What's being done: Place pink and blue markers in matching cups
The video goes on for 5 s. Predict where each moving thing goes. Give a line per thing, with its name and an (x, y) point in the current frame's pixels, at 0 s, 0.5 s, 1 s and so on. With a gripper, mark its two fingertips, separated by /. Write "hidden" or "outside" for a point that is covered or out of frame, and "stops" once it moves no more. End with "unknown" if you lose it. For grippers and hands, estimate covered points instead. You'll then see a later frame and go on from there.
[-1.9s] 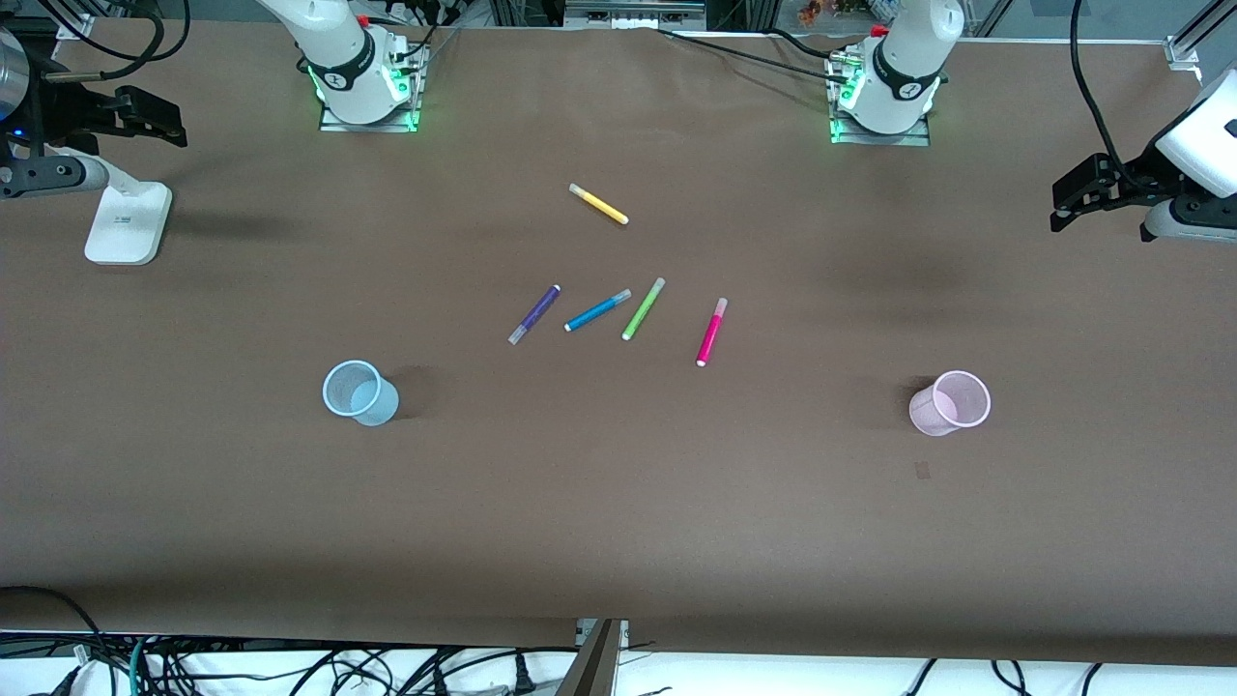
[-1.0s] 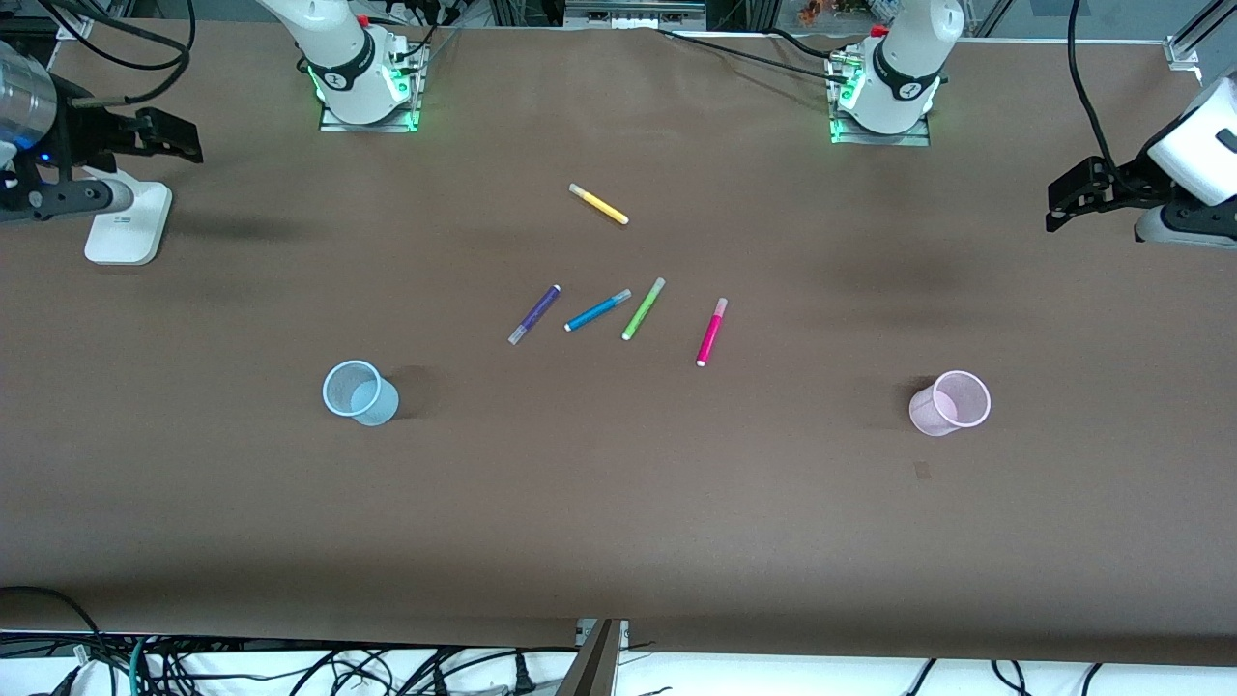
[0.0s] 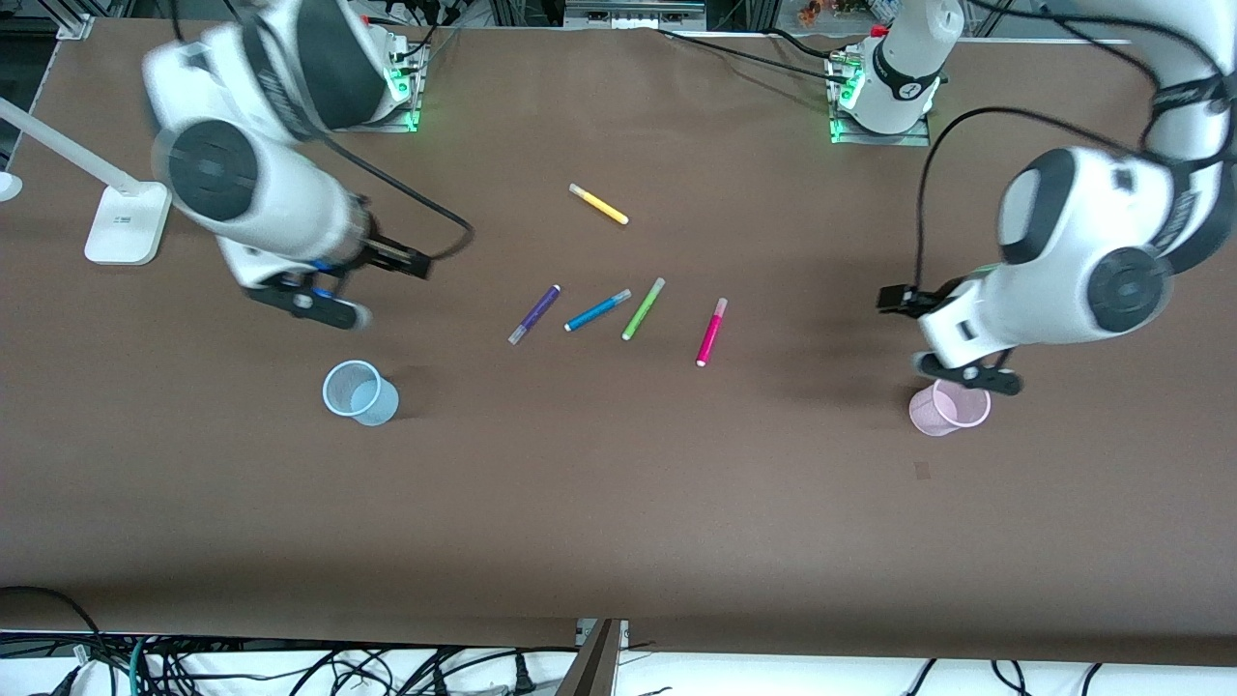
pink marker: (711, 333) (711, 333) (711, 333) (711, 333) (711, 333) (713, 334) (763, 342) hidden hidden hidden hidden
robot's left gripper: (883, 306)/(941, 322) (806, 325)/(858, 344) (729, 314)/(777, 333) (718, 309)/(764, 329) (699, 293)/(741, 315) (710, 304)/(723, 311) (767, 314)/(775, 318) (884, 316)/(893, 323) (1027, 333)/(1036, 341) (1043, 346)/(1051, 355) (1027, 339)/(1047, 366)
robot's right gripper: (354, 248)/(417, 270) (480, 287)/(528, 317) (550, 298)/(587, 333) (554, 303)/(590, 338) (554, 303)/(590, 338) (554, 303)/(590, 338) (556, 302)/(591, 338) (580, 291)/(614, 325) (591, 290)/(624, 322) (589, 293)/(620, 327) (584, 303)/(612, 335)

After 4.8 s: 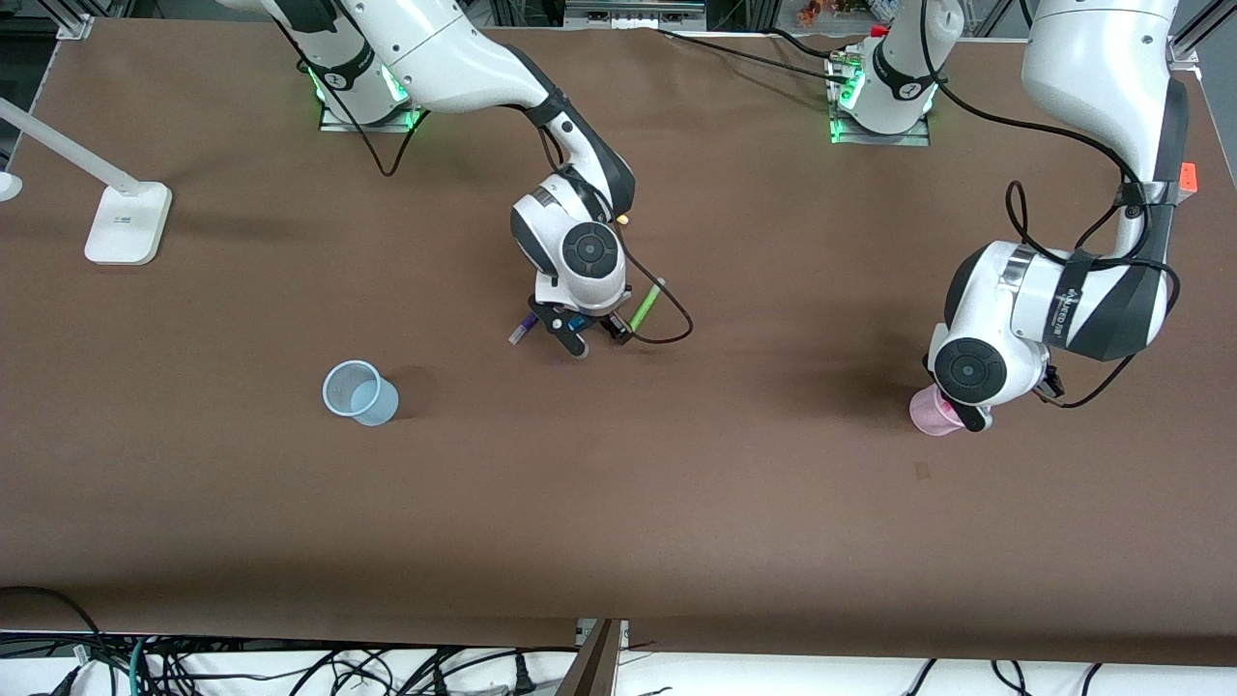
blue marker: (597, 311) (595, 317) (582, 322) (486, 315) (398, 311) (375, 327) (352, 342) (347, 357) (353, 371) (358, 385) (358, 385)
robot's left gripper: (1030, 344)/(1041, 359) (1014, 331)/(1052, 380) (1026, 309)/(1080, 358) (999, 306)/(1074, 335) (1038, 305)/(1124, 322) (1067, 305)/(1152, 317) (1053, 311)/(1133, 316) (1039, 258)/(1117, 262) stops
robot's right gripper: (583, 300)/(613, 334) (592, 313)/(606, 329) (582, 323)/(588, 329) (503, 309)/(511, 316) (386, 317)/(393, 323) (348, 334)/(353, 340) (344, 347)/(348, 353) (341, 347)/(350, 362) (296, 323)/(314, 351) (142, 228)/(190, 247) (89, 199)/(169, 208)

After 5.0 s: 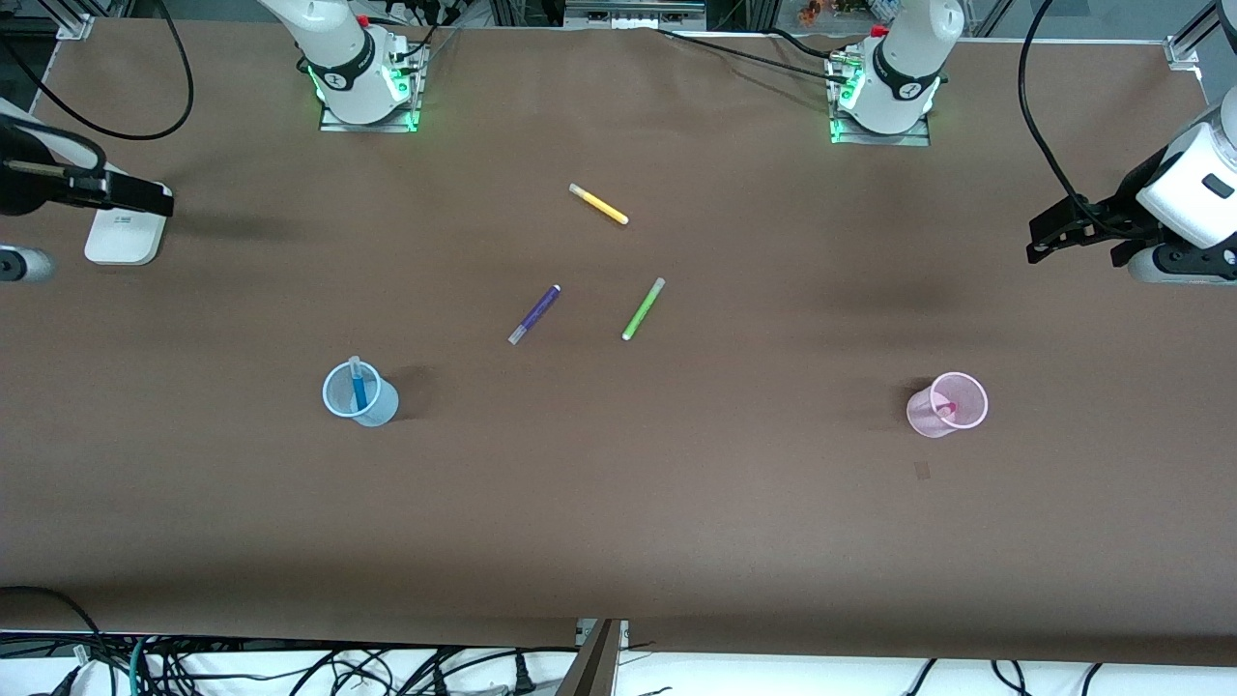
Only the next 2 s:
robot's right gripper: (88, 198)/(168, 207) (94, 205)/(173, 213) (99, 197)/(177, 199) (106, 158)/(184, 159) (115, 163)/(191, 166)

